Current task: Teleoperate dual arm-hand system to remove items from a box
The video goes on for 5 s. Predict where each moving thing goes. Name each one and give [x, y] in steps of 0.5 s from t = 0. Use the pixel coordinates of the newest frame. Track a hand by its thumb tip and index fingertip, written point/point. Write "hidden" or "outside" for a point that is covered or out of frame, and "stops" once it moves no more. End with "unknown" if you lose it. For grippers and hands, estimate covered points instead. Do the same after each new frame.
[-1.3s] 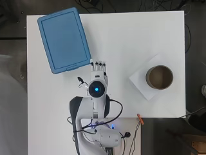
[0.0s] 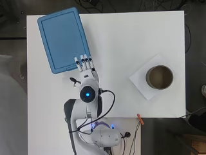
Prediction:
blue plastic lid: [65, 40] [65, 40] [65, 40] [65, 40] [65, 40] [65, 40] [65, 40] [51, 49] [29, 63] [7, 78] [15, 93]
white five-fingered robot hand: [70, 78]/[76, 58] [70, 73]/[73, 62] [74, 71]/[75, 65] [70, 71]/[72, 59] [65, 73]/[68, 55] [65, 73]/[64, 55] [68, 68]/[66, 53] [55, 70]/[54, 58] [33, 78]/[31, 69] [11, 87]/[8, 80] [20, 96]/[18, 89]

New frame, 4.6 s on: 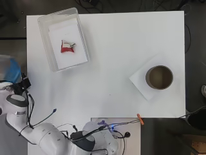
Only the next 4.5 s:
blue plastic lid: [3, 81] [19, 97] [53, 106] [66, 110] stops
red and white snack packet: [68, 47] [68, 47] [68, 47] hidden hidden hidden [77, 55] [141, 77] hidden hidden
white five-fingered robot hand: [6, 88]/[4, 82] [24, 98]/[21, 91] [30, 105]/[23, 97] [43, 89]/[38, 78] [61, 56]/[62, 43] [66, 50]/[68, 42] [74, 58]/[72, 49] [139, 79]/[142, 70] [145, 76]/[150, 63] [150, 73]/[157, 58]

